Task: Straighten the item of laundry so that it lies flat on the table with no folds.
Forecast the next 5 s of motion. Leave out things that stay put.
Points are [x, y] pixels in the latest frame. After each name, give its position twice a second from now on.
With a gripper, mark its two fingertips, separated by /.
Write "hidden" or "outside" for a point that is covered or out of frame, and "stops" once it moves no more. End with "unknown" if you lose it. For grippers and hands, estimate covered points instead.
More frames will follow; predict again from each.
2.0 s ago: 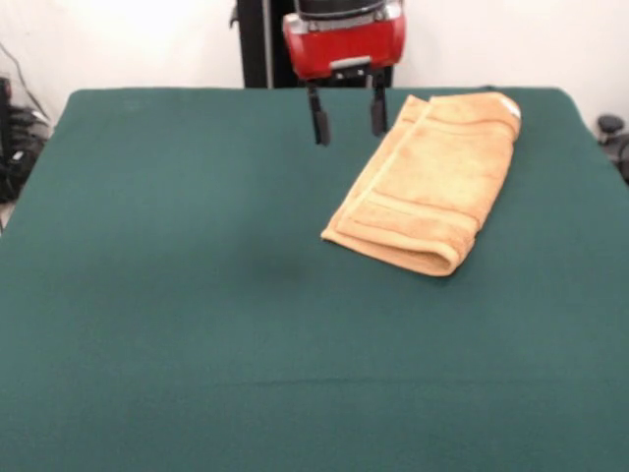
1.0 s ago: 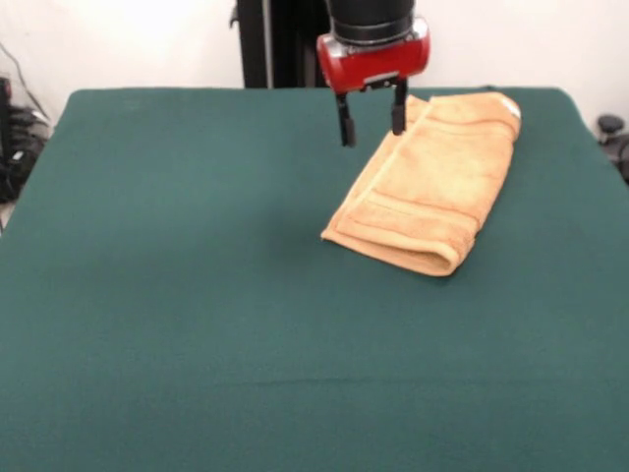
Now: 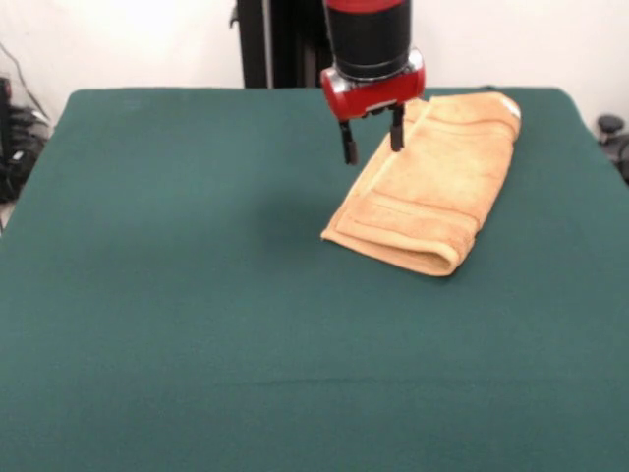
gripper: [395, 152]/[362, 162] [390, 161]/[359, 170] [378, 163]/[346, 172] [371, 171]/[339, 179] [374, 174]/[343, 182] [365, 176]/[335, 184] [364, 178]/[334, 185] [363, 178]/[333, 186] [343, 185]/[334, 187] [335, 187]/[335, 187] [336, 187]/[336, 187]

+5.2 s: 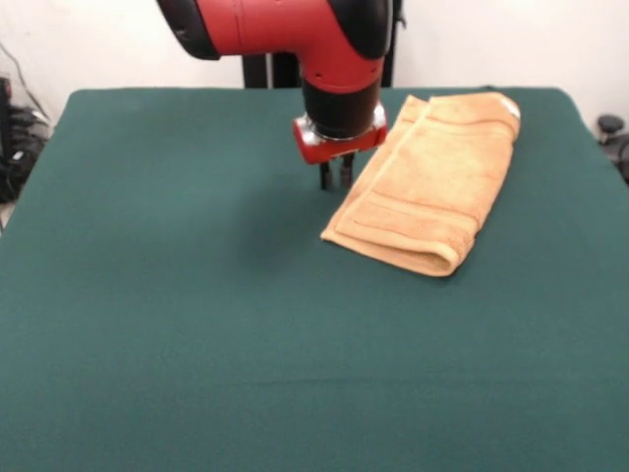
gripper: [341, 186]/[337, 187] [365, 180]/[336, 188] [365, 180]/[336, 188] [362, 184]/[332, 192] [361, 183]/[330, 190] [363, 182]/[331, 189] [364, 183]/[333, 191] [370, 190]/[340, 198] stops

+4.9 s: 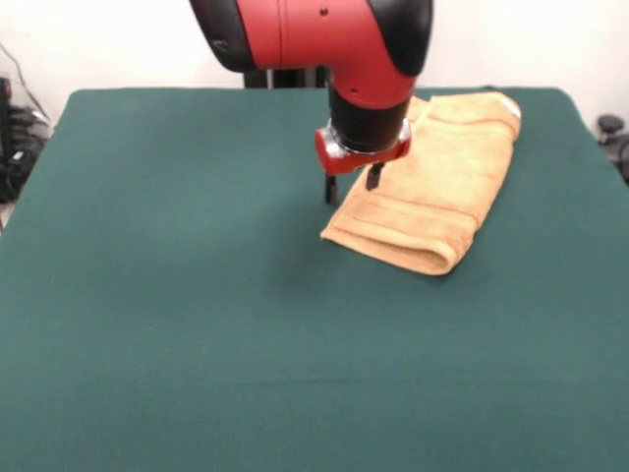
orange towel: [432, 179] [431, 180] [422, 181] [421, 181] [405, 182] [314, 190] [170, 171] [82, 130] [53, 116] [49, 139] [56, 194]
gripper: [368, 193]/[337, 200] [359, 196]/[340, 200] [348, 199]/[348, 199] [348, 198]/[348, 198] [314, 188]/[314, 188] [193, 158]/[193, 158] [66, 81]/[66, 81] outside outside outside outside

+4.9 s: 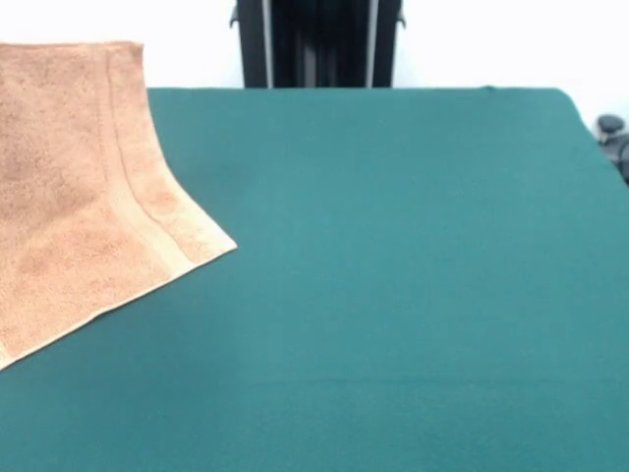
orange towel: [55, 195] [57, 195] [55, 204] [65, 221] [71, 229] stops
gripper: outside outside outside outside [21, 78]/outside [22, 77]/outside [56, 110]/[5, 109] [99, 182]/[51, 186] [150, 205]/[107, 214] [165, 222]/[133, 229] [136, 231]/[136, 231]

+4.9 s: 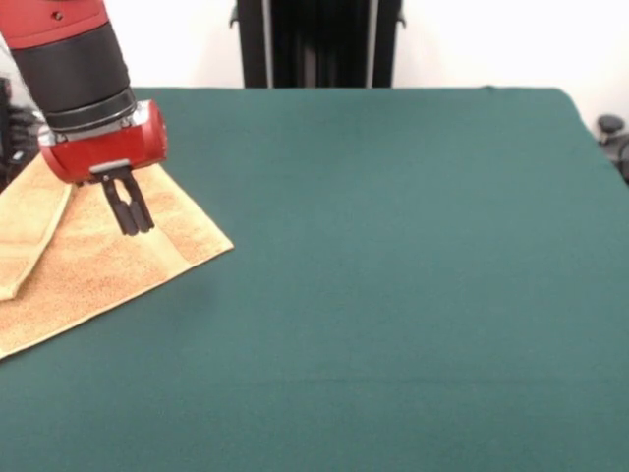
orange towel: [73, 230] [73, 230] [73, 230] [73, 230] [73, 230] [73, 230] [73, 230] [73, 230] [76, 233] [103, 260] [114, 269]
gripper: [142, 231]/[142, 231] [138, 221]/[138, 221] [163, 222]/[163, 222] [161, 226]/[161, 226] [179, 237]/[179, 237] [177, 238]/[177, 238] [178, 239]/[178, 239] [177, 237]/[177, 237] [182, 243]/[182, 243] [208, 292]/[208, 292] [293, 323]/[293, 323]

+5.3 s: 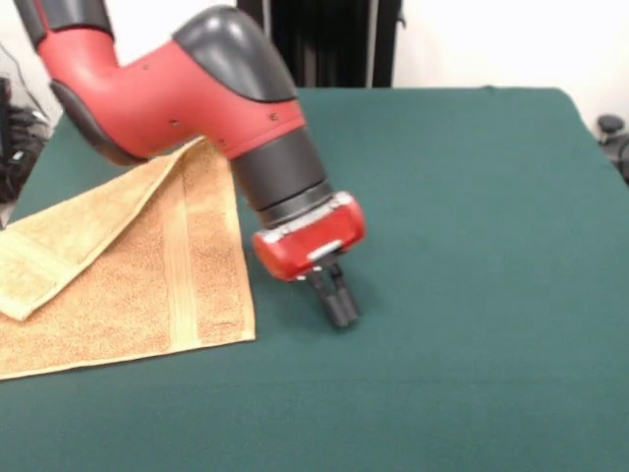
gripper: [232, 310]/[232, 310] [337, 324]/[337, 324] [378, 308]/[378, 308] [309, 274]/[309, 274] [251, 264]/[251, 264] [252, 262]/[252, 262] [246, 257]/[246, 257] [223, 251]/[223, 251] [210, 252]/[210, 252] [196, 258]/[196, 258] [190, 271]/[190, 271]

